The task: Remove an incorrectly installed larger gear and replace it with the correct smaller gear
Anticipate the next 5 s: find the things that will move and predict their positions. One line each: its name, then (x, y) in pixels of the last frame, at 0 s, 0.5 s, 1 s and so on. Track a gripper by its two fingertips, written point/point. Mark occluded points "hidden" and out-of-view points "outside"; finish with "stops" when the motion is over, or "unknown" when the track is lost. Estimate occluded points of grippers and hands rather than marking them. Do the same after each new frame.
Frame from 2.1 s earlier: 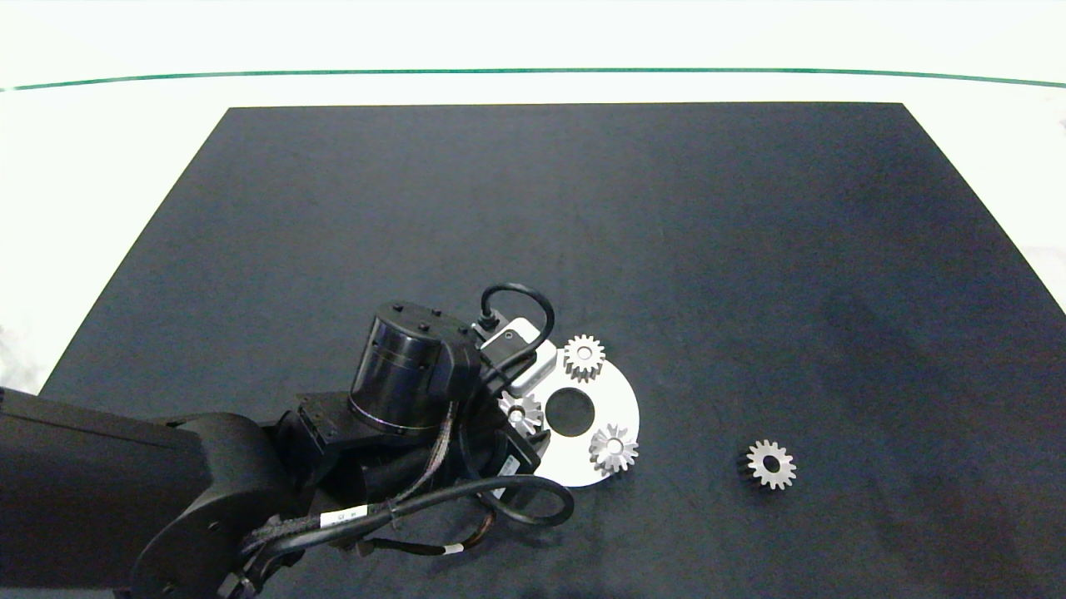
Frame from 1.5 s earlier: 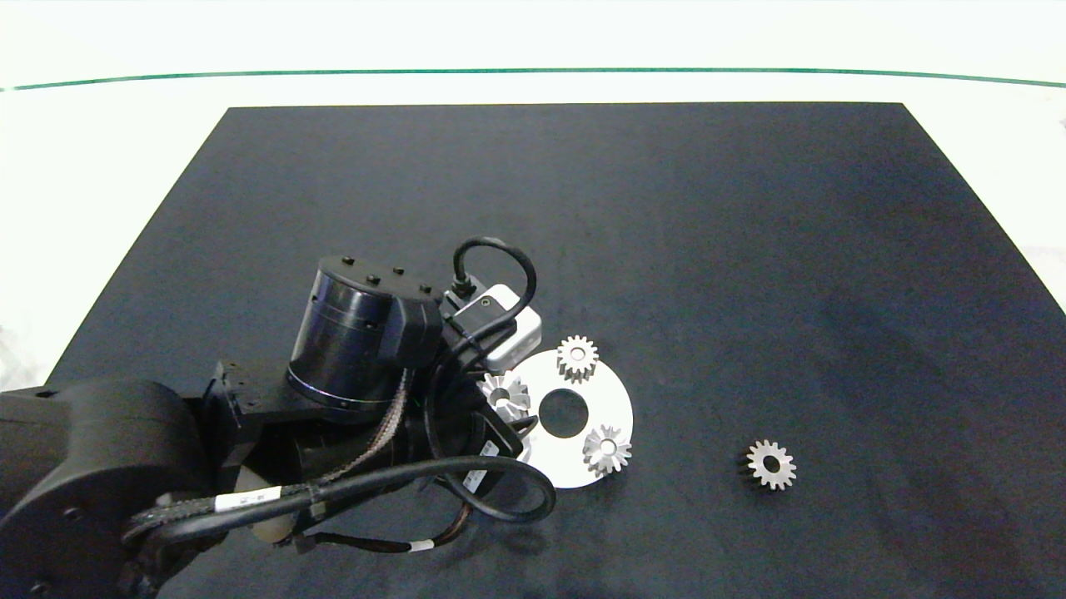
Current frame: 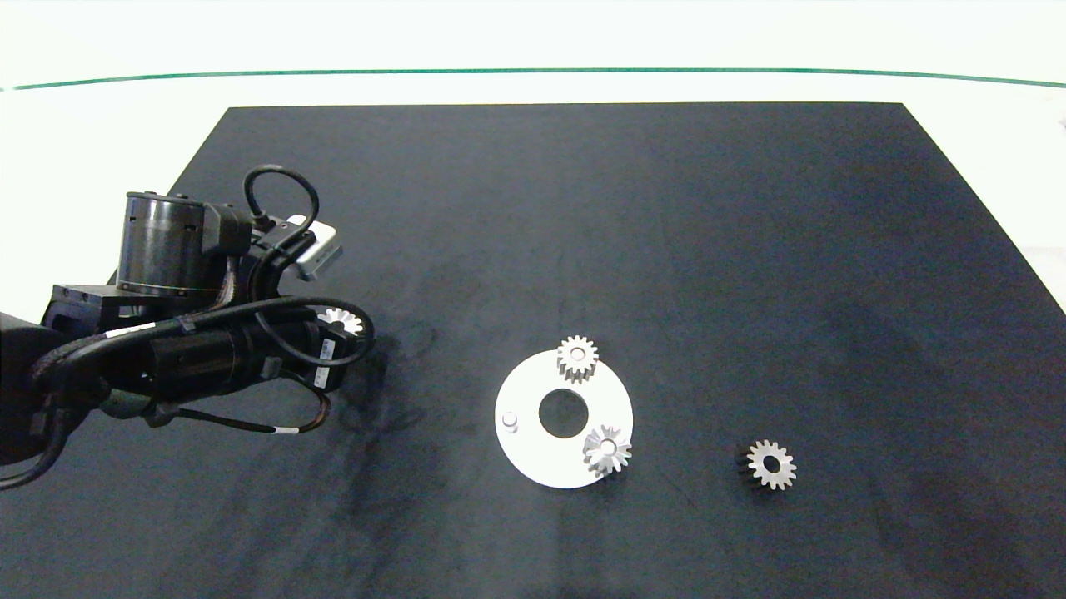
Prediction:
larger silver gear: (340, 326) (333, 335) (325, 336) (322, 344) stops
robot's left gripper: (344, 326)/(361, 334) (334, 334)/(351, 342) (299, 325)/(372, 356) (292, 318)/(367, 351) (231, 302)/(321, 341) (91, 301)/(213, 346) (7, 297)/(148, 344) outside/(133, 342) outside/(129, 348) stops
robot's right gripper: outside outside outside outside (1046, 420)/outside (949, 498)/(1042, 449) (863, 474)/(952, 430) (793, 470)/(869, 418) (757, 489)/(827, 429) (729, 484)/(798, 426) (725, 481)/(789, 427)

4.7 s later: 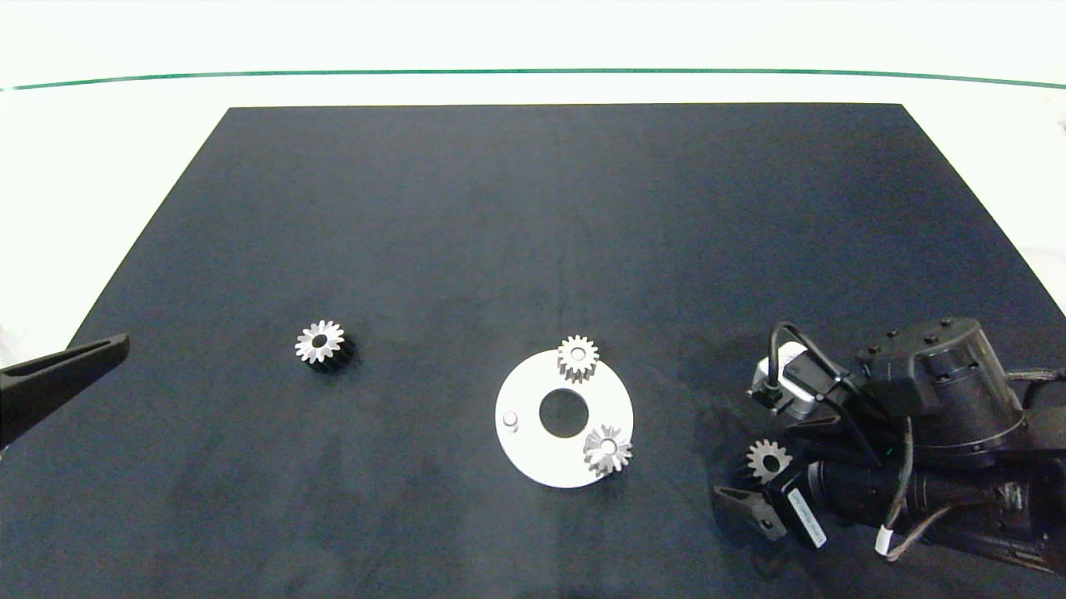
smaller silver gear: (768, 464) (768, 464) (768, 464) (768, 464) (766, 463) (766, 465) (775, 455) (750, 403) (674, 378) (588, 381) (528, 411)
robot's left gripper: outside/(125, 348) outside/(122, 350) outside/(121, 352) outside/(118, 359) outside/(114, 359) outside/(113, 359) outside/(113, 364) outside/(99, 377) outside/(87, 391) outside/(81, 396) outside/(83, 403)
robot's right gripper: (724, 485)/(794, 426) (728, 481)/(788, 430) (734, 477)/(783, 434) (738, 473)/(777, 440) (741, 466)/(768, 442) (747, 464)/(764, 449) (756, 460)/(772, 447) (741, 399)/(758, 385) (660, 377)/(677, 362) (574, 383)/(590, 366) (517, 413)/(534, 394)

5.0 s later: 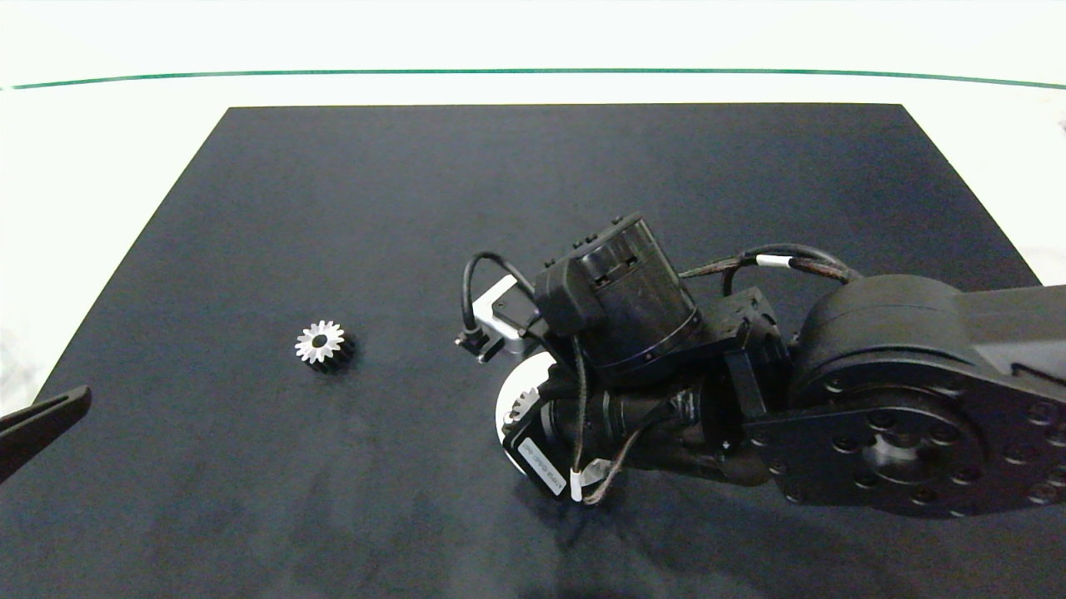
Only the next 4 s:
smaller silver gear: (528, 411) (515, 414) (510, 413) stops
robot's left gripper: outside/(83, 403) outside/(87, 410) outside/(85, 415) outside/(84, 418) outside/(83, 418) outside/(81, 417) outside/(66, 412) outside/(11, 420) outside
robot's right gripper: (517, 413)/(534, 394) (499, 414)/(515, 397) (493, 414)/(509, 397) (490, 415)/(506, 397) (464, 450)/(532, 373) (483, 436)/(555, 362) (571, 377)/(653, 311) (792, 306)/(901, 259) outside

